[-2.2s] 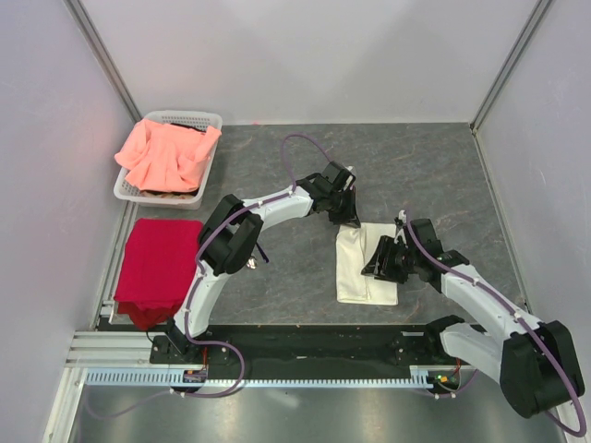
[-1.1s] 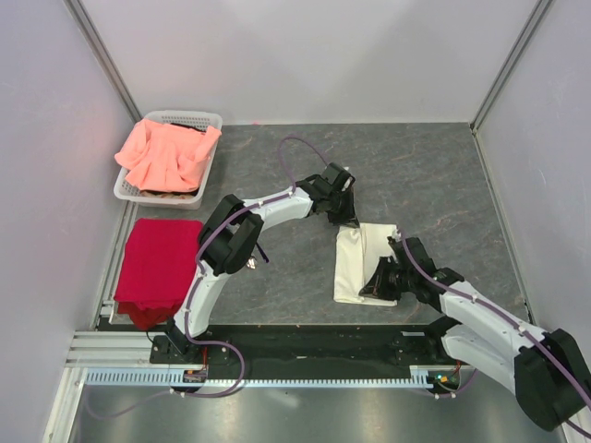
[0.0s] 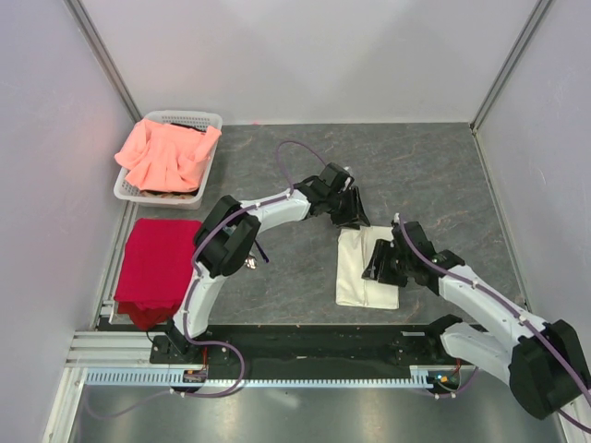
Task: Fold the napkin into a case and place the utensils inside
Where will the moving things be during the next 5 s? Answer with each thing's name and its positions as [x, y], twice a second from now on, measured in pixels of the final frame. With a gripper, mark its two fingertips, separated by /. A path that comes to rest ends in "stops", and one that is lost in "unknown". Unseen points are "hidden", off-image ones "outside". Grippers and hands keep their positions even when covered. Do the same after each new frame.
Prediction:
robot's left gripper: [361, 227]/[369, 225] [353, 206]/[357, 204] [339, 233]/[339, 233] [353, 241]/[353, 241] [354, 273]/[354, 273] [355, 285]/[355, 285] [357, 294]/[357, 294] [360, 297]/[360, 297] [357, 294]/[357, 294] stops
robot's right gripper: [363, 275]/[378, 279] [364, 238]/[376, 242] [354, 232]/[363, 236] [359, 229]/[359, 229] [361, 230]/[362, 230] [361, 228]/[368, 230] [368, 230]/[370, 230] [364, 228]/[375, 230] [365, 229]/[378, 232] [370, 240]/[373, 241] [370, 235]/[382, 238]

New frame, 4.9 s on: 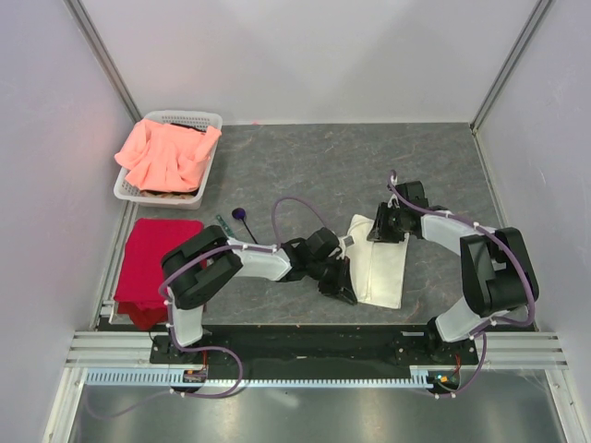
robot's left gripper: [355, 302]/[356, 302] [356, 286]/[356, 286] [353, 295]/[353, 295] [351, 297]/[351, 297] [352, 295]/[352, 295] [356, 291]/[356, 291] [357, 284]/[357, 284] [351, 292]/[352, 292] [351, 293]/[351, 293] [352, 288]/[364, 291] [357, 306]/[367, 313]
robot's right gripper: [369, 238]/[375, 239] [369, 214]/[379, 216] [351, 215]/[352, 216] [353, 236]/[353, 236] [354, 216]/[355, 217] [357, 223]/[358, 224] [362, 228]/[364, 228] [371, 223]/[374, 223] [377, 229]/[380, 230] [389, 213]/[417, 221] [398, 255]/[425, 268]

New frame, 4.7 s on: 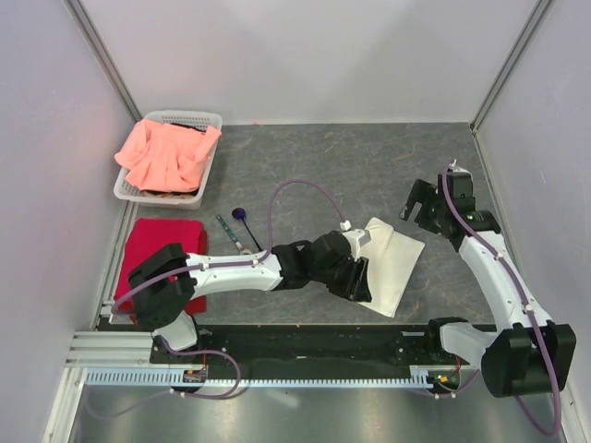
cream cloth napkin: [384, 268] [380, 268] [364, 268] [354, 268] [352, 269] [352, 269] [352, 270] [351, 273] [351, 272] stops
robot's left gripper: [360, 294]/[370, 298] [339, 313]/[351, 322] [337, 305]/[351, 314] [360, 297]/[377, 307] [361, 304]/[374, 313] [367, 303]/[368, 303] [362, 309]/[362, 309] [361, 307]/[363, 308] [355, 318]/[366, 326] [362, 313]/[366, 316] [361, 311]/[361, 311]
robot's right gripper: [402, 214]/[430, 226] [394, 255]/[421, 268] [377, 254]/[404, 264] [387, 237]/[412, 253] [392, 246]/[416, 262] [390, 250]/[414, 265] [378, 255]/[399, 269] [376, 260]/[395, 273] stops

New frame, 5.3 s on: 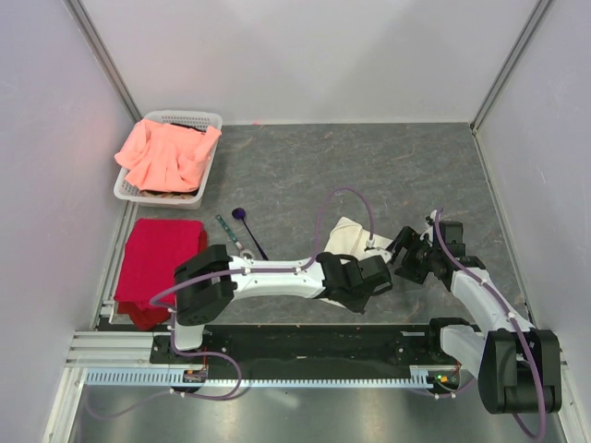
robot's left gripper: [359, 306]/[359, 306] [358, 305]/[358, 305] [362, 304]/[362, 304] [359, 310]/[359, 310] [354, 302]/[366, 308] [351, 230]/[351, 230] [356, 230]/[356, 230] [354, 234]/[354, 234] [355, 239]/[355, 239] [358, 241]/[358, 241] [356, 245]/[356, 245]
robot's right gripper: [377, 258]/[394, 271] [373, 261]/[386, 273] [373, 259]/[383, 269] [378, 262]/[383, 266] [380, 262]/[380, 262] [380, 258]/[380, 258] [380, 258]/[380, 258] [380, 255]/[380, 255] [373, 252]/[373, 252] [357, 249]/[357, 249] [355, 247]/[355, 247]

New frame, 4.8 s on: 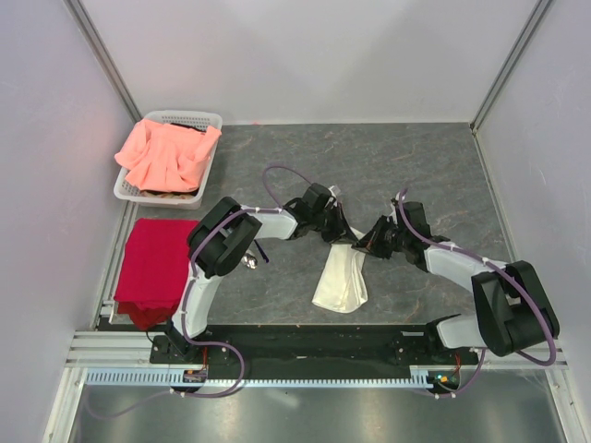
robot's left gripper: [358, 242]/[358, 242] [352, 244]/[352, 244] [342, 266]/[342, 266] [352, 270]/[352, 270] [337, 263]/[337, 263] [338, 260]/[338, 260] [332, 264]/[332, 264] [325, 260]/[338, 257] [325, 259]/[340, 256] [332, 258]/[336, 257] [333, 258]/[334, 258]
robot's right gripper: [354, 246]/[354, 246] [357, 248]/[357, 248] [356, 248]/[356, 248] [347, 246]/[347, 246] [349, 246]/[349, 246] [341, 242]/[341, 242] [337, 245]/[337, 245] [335, 245]/[337, 245] [335, 243]/[337, 244] [332, 242]/[338, 244] [330, 233]/[350, 237]

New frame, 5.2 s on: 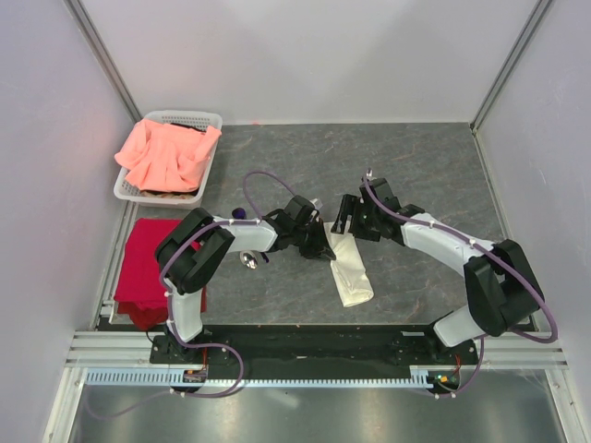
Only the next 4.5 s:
robot's right gripper: [334, 230]/[355, 235] [336, 234]/[359, 238] [337, 235]/[357, 238] [336, 234]/[349, 237] [335, 235]/[350, 237] [335, 231]/[351, 232] [329, 228]/[340, 230] [319, 230]/[331, 236] [330, 235]/[350, 241] [343, 278]/[349, 280]

